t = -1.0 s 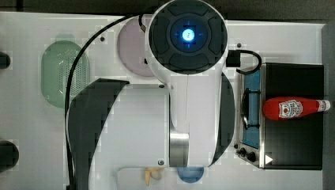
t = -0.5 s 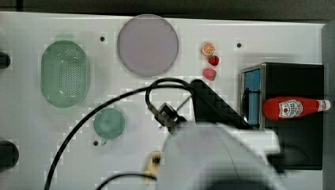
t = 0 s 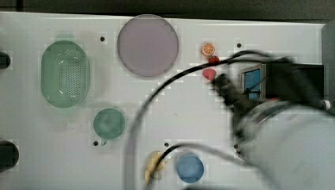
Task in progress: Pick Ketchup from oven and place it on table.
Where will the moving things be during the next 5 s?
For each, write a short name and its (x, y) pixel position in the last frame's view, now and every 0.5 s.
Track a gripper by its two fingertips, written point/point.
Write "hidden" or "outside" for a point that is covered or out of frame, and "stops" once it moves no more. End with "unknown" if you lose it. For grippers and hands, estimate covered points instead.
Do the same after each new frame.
red ketchup bottle: (295, 108) (295, 108) (295, 108) (295, 108) (296, 106) (298, 103) (299, 102) hidden hidden (174, 87) (181, 99)
gripper: (248, 125)/(223, 90) (291, 124)/(281, 93) (310, 123)/(305, 94) (294, 118)/(293, 91) (285, 117)/(284, 98) (290, 113)/(288, 94) (293, 107)/(283, 87) (243, 71)/(223, 56) (179, 83)/(158, 75) (176, 103)/(159, 96) (184, 109)/(170, 101)

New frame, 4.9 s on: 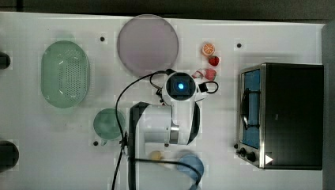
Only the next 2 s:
red ketchup bottle: (180, 94) (184, 113) (180, 109) stops
gripper: (182, 107)/(168, 99) (189, 126)/(172, 116) (191, 106)/(172, 91) (208, 92)/(183, 65) (226, 101)/(198, 66)

